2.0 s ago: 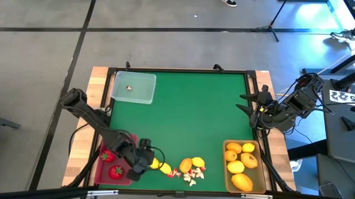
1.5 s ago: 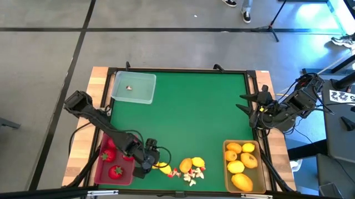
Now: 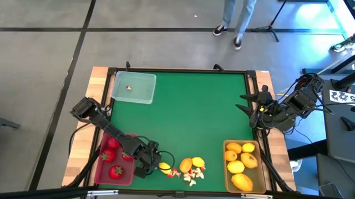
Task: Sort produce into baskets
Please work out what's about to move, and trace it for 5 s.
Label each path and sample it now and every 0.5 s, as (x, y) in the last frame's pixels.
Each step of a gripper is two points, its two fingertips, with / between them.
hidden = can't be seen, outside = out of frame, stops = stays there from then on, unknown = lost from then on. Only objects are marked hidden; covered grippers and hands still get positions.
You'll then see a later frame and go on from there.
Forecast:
yellow lemon: hidden hidden (177, 146) (188, 143) (206, 141) (222, 144) (229, 143) (229, 141) (232, 142) (233, 144) (230, 145)
robot's left gripper: (155, 159)/(151, 168) (155, 157)/(151, 166) (170, 146)/(167, 156) (194, 136)/(192, 147) (211, 136)/(210, 147) (228, 140)/(227, 150) (233, 139)/(232, 149) (233, 136)/(232, 146) (238, 137)/(237, 148) (236, 140)/(235, 150) (236, 141)/(234, 153)

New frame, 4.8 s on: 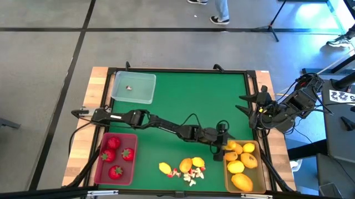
yellow lemon: (198, 162) (198, 162) (198, 162) (198, 162) (198, 162) (198, 162) (201, 160) (213, 153) (231, 156) (235, 156) (240, 153)
robot's left gripper: (236, 140)/(235, 152) (232, 137)/(229, 150) (212, 143)/(206, 155) (206, 155)/(201, 167) (203, 156)/(198, 167) (201, 158)/(196, 168) (202, 155)/(198, 164) (215, 148)/(212, 157) (234, 151)/(231, 161) (238, 152)/(235, 162) (243, 150)/(241, 160)

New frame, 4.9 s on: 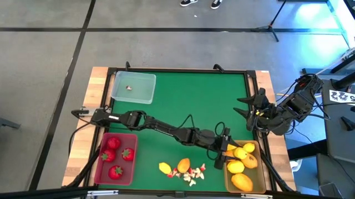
yellow lemon: (240, 153) (241, 153) (244, 160) (249, 172) (252, 175) stops
robot's left gripper: (242, 148)/(240, 159) (244, 148)/(243, 158) (243, 148)/(241, 160) (238, 149)/(235, 161) (214, 140)/(208, 154) (166, 146)/(160, 162) (159, 165)/(156, 180) (166, 159)/(161, 171) (168, 163)/(162, 174) (169, 164)/(164, 175) (171, 163)/(166, 174)
robot's right gripper: (234, 108)/(237, 100) (234, 108)/(237, 99) (234, 108)/(237, 99) (234, 109)/(237, 100) (233, 111)/(237, 102) (230, 117)/(233, 108) (210, 148)/(211, 137) (208, 153)/(208, 143) stops

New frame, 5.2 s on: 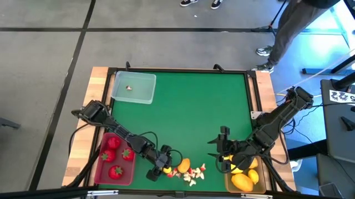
yellow lemon: (165, 168) (171, 159) (177, 150) (189, 142) (207, 147) (219, 151) (227, 152) (233, 153) (235, 154) (236, 160) (234, 173)
robot's left gripper: (170, 164)/(165, 174) (170, 165)/(166, 172) (179, 148)/(177, 157) (193, 136)/(193, 145) (214, 144)/(213, 154) (225, 149)/(223, 158) (236, 152)/(234, 161) (241, 147)/(239, 157) (242, 155)/(240, 164) (242, 153)/(240, 162) (242, 152)/(239, 165)
robot's right gripper: (208, 154)/(208, 143) (208, 154)/(208, 143) (214, 145)/(214, 134) (243, 113)/(241, 103) (243, 118)/(242, 109) (251, 128)/(245, 120) (249, 130)/(243, 122) stops

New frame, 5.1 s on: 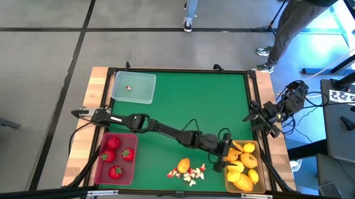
robot's left gripper: (241, 153)/(238, 166) (209, 151)/(201, 163) (176, 151)/(170, 165) (160, 127)/(157, 144) (154, 126)/(152, 139) (155, 122)/(153, 136) (160, 134)/(160, 146) (180, 148)/(181, 160) (181, 150)/(186, 161) (181, 154)/(187, 164) (180, 161)/(183, 173)
robot's right gripper: (248, 130)/(243, 122) (247, 128)/(242, 120) (244, 124)/(240, 116) (244, 121)/(241, 113) (244, 119)/(241, 110) stops

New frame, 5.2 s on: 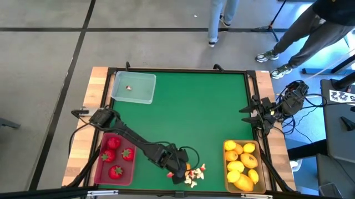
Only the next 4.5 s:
small orange mango: (185, 167) (185, 166) (185, 166) hidden hidden (225, 146) (232, 155) (233, 162) (232, 166) (231, 167)
robot's left gripper: (181, 159)/(184, 170) (182, 161)/(186, 173) (180, 162)/(184, 174) (183, 158)/(186, 167) (205, 148)/(207, 158) (227, 142)/(228, 153) (236, 149)/(236, 159) (239, 149)/(239, 161) (230, 151)/(227, 164) (184, 166)/(179, 178)

